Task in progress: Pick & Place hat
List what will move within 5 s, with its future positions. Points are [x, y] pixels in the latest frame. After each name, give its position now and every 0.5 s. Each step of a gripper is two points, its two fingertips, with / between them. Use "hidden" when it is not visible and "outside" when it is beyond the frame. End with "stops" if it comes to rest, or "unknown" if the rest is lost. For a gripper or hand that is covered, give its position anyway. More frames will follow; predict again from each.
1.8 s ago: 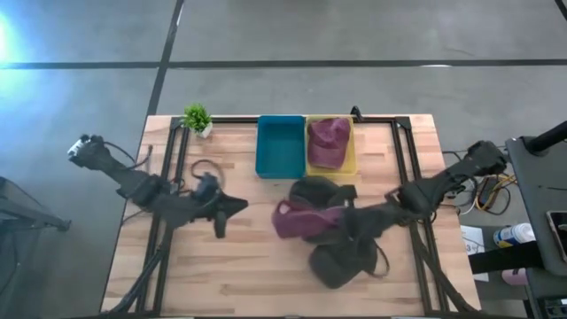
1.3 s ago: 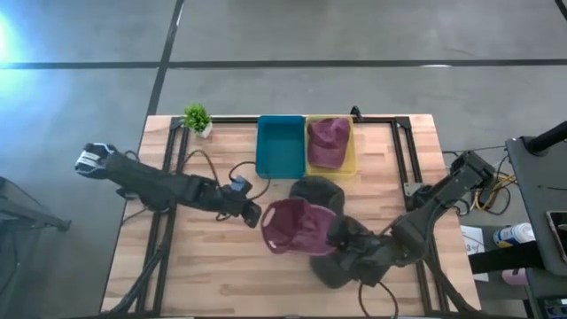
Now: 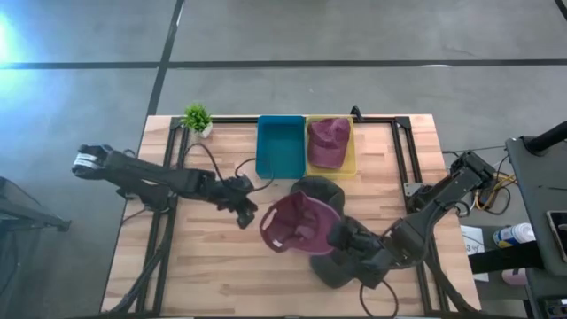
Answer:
maroon cap: [300, 223] [302, 220] [299, 218] [291, 225] [287, 224] [287, 224] [287, 224] [285, 226] stops
robot's left gripper: [257, 208]/[257, 209] [281, 219]/[282, 220] [295, 221]/[295, 222] [293, 225]/[293, 226] [288, 229]/[289, 230] [269, 230]/[269, 232] [282, 240]/[283, 241] [270, 229]/[270, 230] [277, 231]/[277, 232] [283, 230]/[283, 231] [272, 224]/[272, 226]
robot's right gripper: [328, 235]/[327, 235] [326, 232]/[325, 231] [312, 234]/[311, 233] [304, 238]/[303, 238] [298, 237]/[298, 237] [298, 237]/[298, 237] [298, 239]/[298, 239] stops

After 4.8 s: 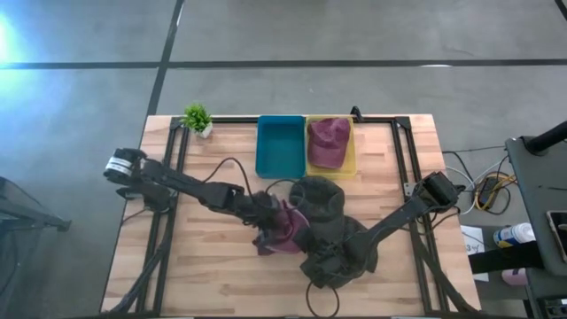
maroon cap: [284, 228] [283, 229] [283, 233] [283, 234] [283, 233] [283, 233] [283, 233] [282, 233] [282, 234] [289, 237] [293, 243]
robot's left gripper: [279, 226]/[279, 227] [262, 236]/[262, 237] [281, 245]/[281, 246] [288, 239]/[288, 241] [270, 230]/[270, 232] [270, 248]/[270, 249] [282, 250]/[282, 251] [274, 239]/[274, 240] [259, 233]/[260, 240] [262, 241]/[262, 248] [275, 256]/[274, 264]
robot's right gripper: [296, 241]/[296, 241] [296, 241]/[296, 241] [295, 245]/[295, 245] [295, 245]/[294, 245] [295, 246]/[295, 246] [295, 246]/[295, 246] [295, 247]/[295, 247] [295, 246]/[295, 246] [296, 249]/[292, 244] [300, 258]/[295, 250] [301, 261]/[296, 251]

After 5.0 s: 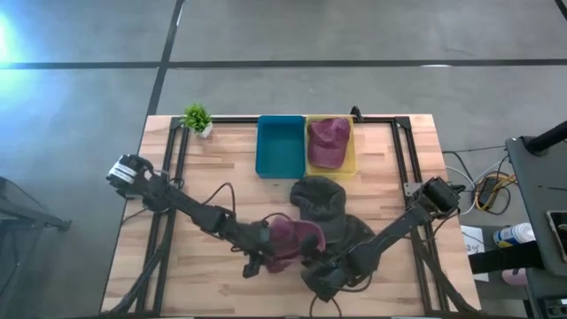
maroon cap: [293, 243] [293, 245] [292, 247] [291, 248] [291, 248] [290, 245] [290, 245] [285, 239] [305, 200] [328, 163] [335, 142]
robot's left gripper: [275, 256]/[274, 264] [270, 256]/[269, 263] [286, 260]/[284, 268] [263, 257]/[262, 265] [253, 257]/[252, 265] [252, 256]/[252, 264] [251, 257]/[251, 265] [241, 241]/[243, 249] [237, 226]/[240, 233] [255, 205]/[258, 211] [267, 181]/[270, 186]
robot's right gripper: [301, 261]/[296, 251] [300, 271]/[296, 260] [291, 266]/[288, 253] [289, 271]/[285, 259] [285, 266]/[282, 256] [285, 264]/[284, 258] [285, 262]/[285, 262] [282, 260]/[282, 259] [307, 197]/[307, 197] [343, 146]/[343, 146] [342, 134]/[342, 134]

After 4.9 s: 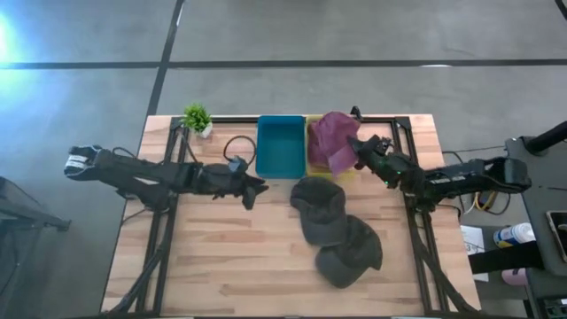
maroon cap: [337, 142] [330, 144] [324, 147] [331, 154] [342, 157] [339, 157] [337, 156] [334, 156] stops
maroon cap: [328, 143] [325, 144] [322, 146] hidden [332, 155] [332, 155] [331, 155] [330, 155] hidden hidden hidden
yellow bin: [331, 146] [330, 150] [330, 154] [337, 159] stops
robot's right gripper: [346, 137]/[346, 137] [326, 136]/[326, 136] [331, 144]/[331, 145] [337, 151]/[340, 154] [360, 154]/[367, 155] [344, 160]/[351, 160] [343, 163]/[351, 160] [354, 139]/[362, 137] [337, 144]/[343, 142] [355, 143]/[361, 138] [348, 149]/[351, 143]

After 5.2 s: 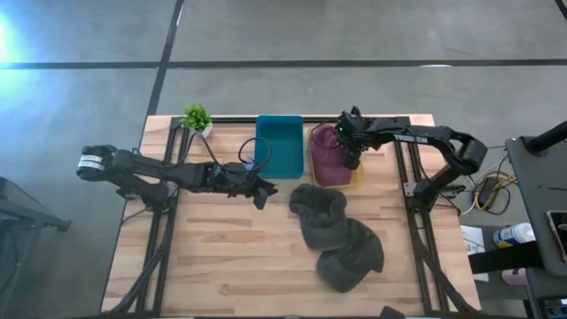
maroon cap: [332, 156] [332, 155] [332, 155] [332, 155] [332, 155] [332, 155] [332, 153] [332, 149] [332, 144] stops
dark grey cap: [320, 215] [320, 215] [320, 215] [320, 215] [320, 215] [320, 212] [320, 206] [319, 202] [319, 198] [316, 203] [311, 216]
dark grey cap: [351, 254] [351, 254] [351, 254] [351, 254] [352, 253] [352, 248] [353, 242] stops
yellow bin: [335, 158] [335, 158] [335, 158] [335, 158] [335, 158] [335, 158] [335, 156] [335, 152] [335, 148] stops
robot's left gripper: [274, 186]/[277, 190] [274, 186]/[277, 190] [274, 190]/[277, 195] [268, 215]/[270, 221] [262, 228]/[264, 233] [263, 224]/[265, 230] [264, 223]/[266, 229] [264, 223]/[266, 228] [265, 223]/[267, 228] [265, 223]/[267, 228] [269, 221]/[272, 226]
robot's right gripper: [350, 150]/[353, 144] [359, 143]/[364, 137] [342, 202]/[347, 199] [323, 245]/[329, 245] [321, 255]/[328, 256] [324, 243]/[330, 244] [323, 222]/[329, 223] [320, 218]/[326, 219] [327, 213]/[333, 214] [326, 209]/[330, 209] [324, 228]/[324, 228]

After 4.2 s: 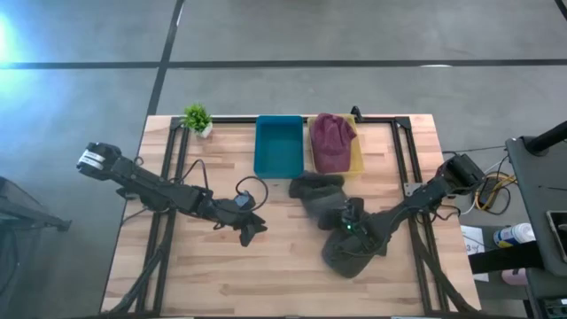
dark grey cap: [319, 196] [314, 208] [309, 221] [304, 233] [302, 253] [293, 260] [286, 255] [280, 252] [275, 244] [271, 243] [267, 245]
robot's left gripper: [265, 223]/[267, 228] [265, 223]/[267, 228] [273, 220]/[275, 226] [271, 231]/[272, 237] [269, 233]/[271, 239] [300, 265]/[300, 270] [290, 252]/[290, 260] [290, 250]/[289, 258] [277, 231]/[277, 239] [253, 211]/[254, 219] [262, 224]/[263, 231]
robot's right gripper: [325, 209]/[331, 210] [328, 209]/[328, 209] [328, 246]/[328, 245] [331, 244]/[331, 244] [328, 265]/[328, 265] [313, 257]/[313, 257] [308, 251]/[308, 251] [305, 250]/[305, 250] [302, 244]/[302, 243] [301, 239]/[300, 239] [293, 247]/[292, 246]

